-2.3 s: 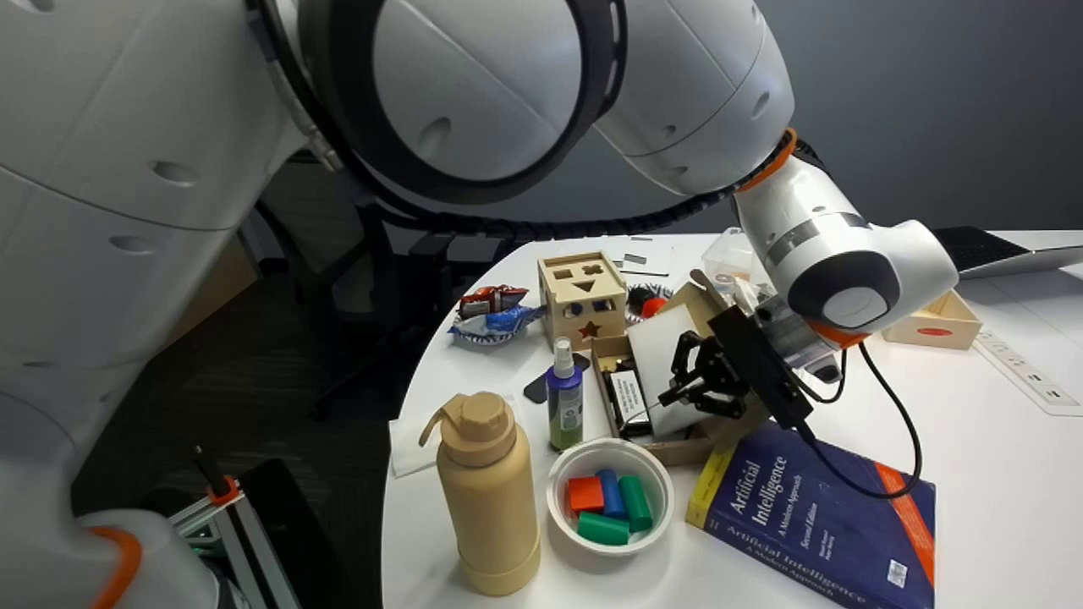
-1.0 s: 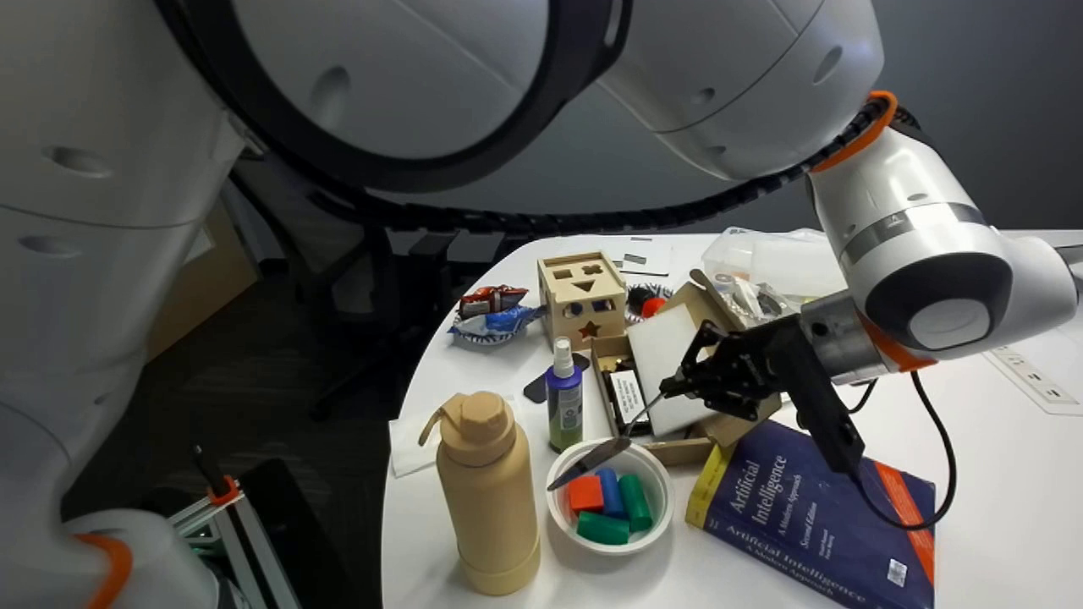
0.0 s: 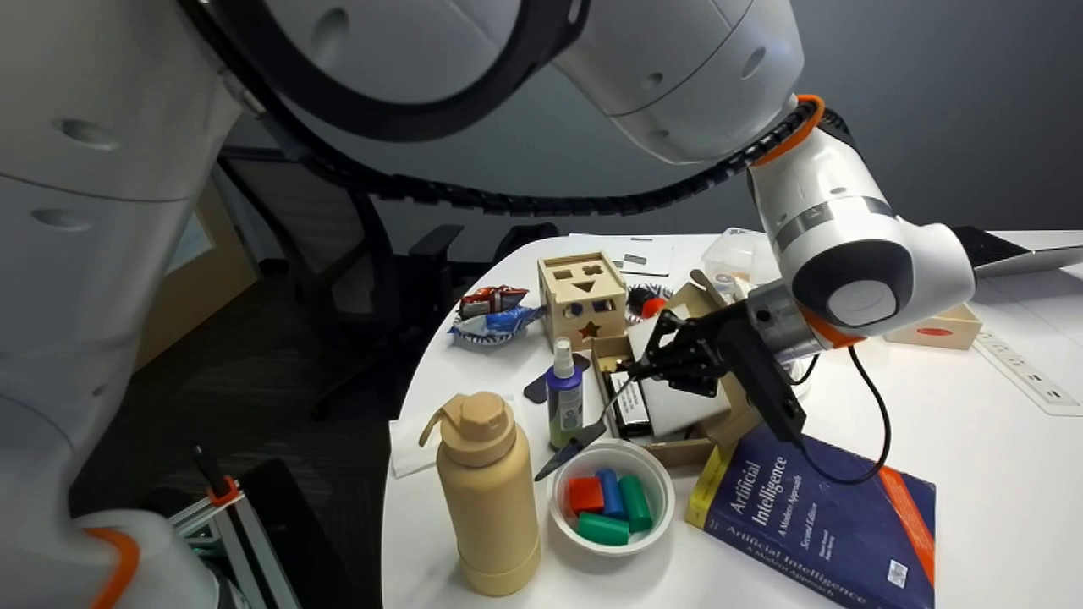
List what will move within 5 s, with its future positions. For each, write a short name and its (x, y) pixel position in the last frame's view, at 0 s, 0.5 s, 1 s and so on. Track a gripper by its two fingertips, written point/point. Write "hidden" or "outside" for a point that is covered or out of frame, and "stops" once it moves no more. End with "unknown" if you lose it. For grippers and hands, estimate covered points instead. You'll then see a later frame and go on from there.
metal serving spoon: (587, 430) (592, 422) (598, 412) (612, 409) (627, 424) (632, 432) (629, 434) (617, 424) (629, 419) (642, 413) (659, 407)
red block: (584, 494) (584, 494) (584, 494) (584, 494) (584, 494) (584, 494) (584, 494) (584, 493) (582, 486) (581, 479) (583, 467)
green cylinder block: (602, 529) (602, 529) (602, 529) (602, 529) (602, 529) (602, 529) (602, 529) (600, 528) (590, 519) (579, 510) (572, 499)
gripper: (631, 379)/(630, 377) (634, 378)/(633, 377) (642, 358)/(641, 357) (654, 357)/(653, 355) (667, 366)/(665, 365) (670, 374)/(668, 373) (668, 375)/(667, 374) (656, 361)/(655, 360) (656, 357)/(655, 356) (674, 349)/(673, 348) (696, 353)/(695, 352)

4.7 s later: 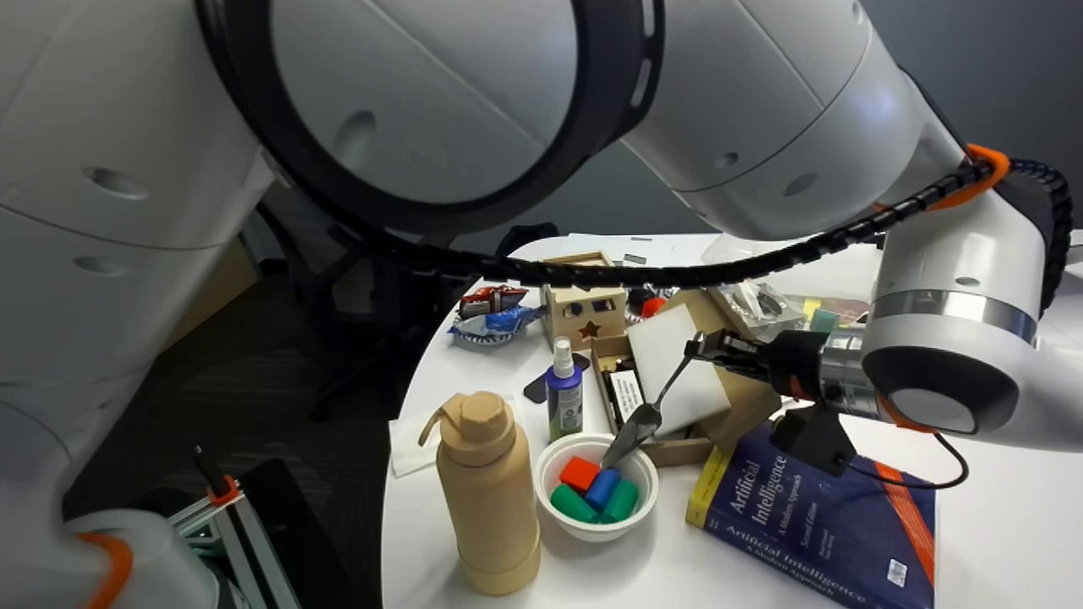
metal serving spoon: (648, 411) (663, 411) (668, 425) (648, 434) (624, 429) (609, 422) (628, 408) (649, 413) (660, 431) (648, 437) (640, 421)
red block: (580, 475) (585, 464) (589, 462) (589, 465) (589, 465) (589, 465) (591, 467) (605, 469) (612, 479) (616, 494) (614, 489)
blue cylinder block: (602, 489) (605, 484) (602, 485) (597, 491) (597, 492) (597, 492) (599, 492) (606, 496) (606, 506) (599, 515) (597, 507)
green cylinder block: (574, 506) (571, 495) (567, 489) (563, 485) (563, 485) (563, 485) (565, 484) (575, 477) stops
green rounded block: (619, 502) (612, 507) (601, 511) (589, 514) (589, 514) (589, 514) (589, 514) (588, 510) (582, 516) (570, 516) (572, 511)
gripper: (686, 355)/(685, 354) (705, 351)/(703, 350) (704, 363)/(703, 362) (685, 371)/(684, 370) (661, 367)/(660, 366) (649, 359)/(648, 358) (664, 351)/(663, 350) (685, 353)/(684, 352) (694, 370)/(692, 369) (679, 373)/(678, 372) (672, 360)/(670, 360)

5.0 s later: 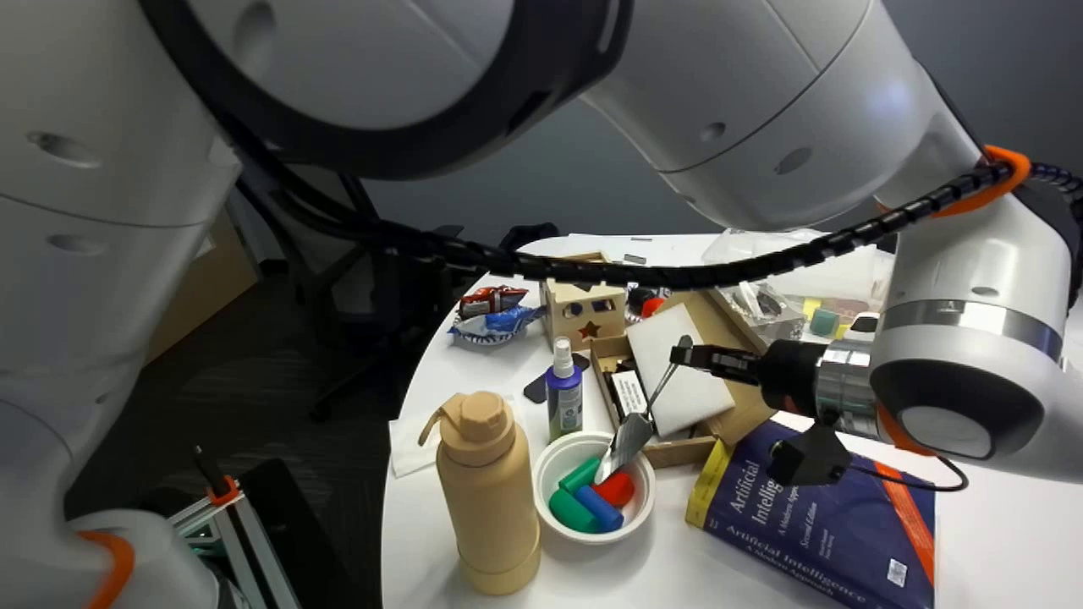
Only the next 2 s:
metal serving spoon: (640, 421) (642, 428) (641, 438) stops
gripper: (672, 360)/(670, 360) (676, 366)/(674, 365) (680, 379)/(676, 376) (691, 397)/(664, 375) (698, 401)/(660, 370)

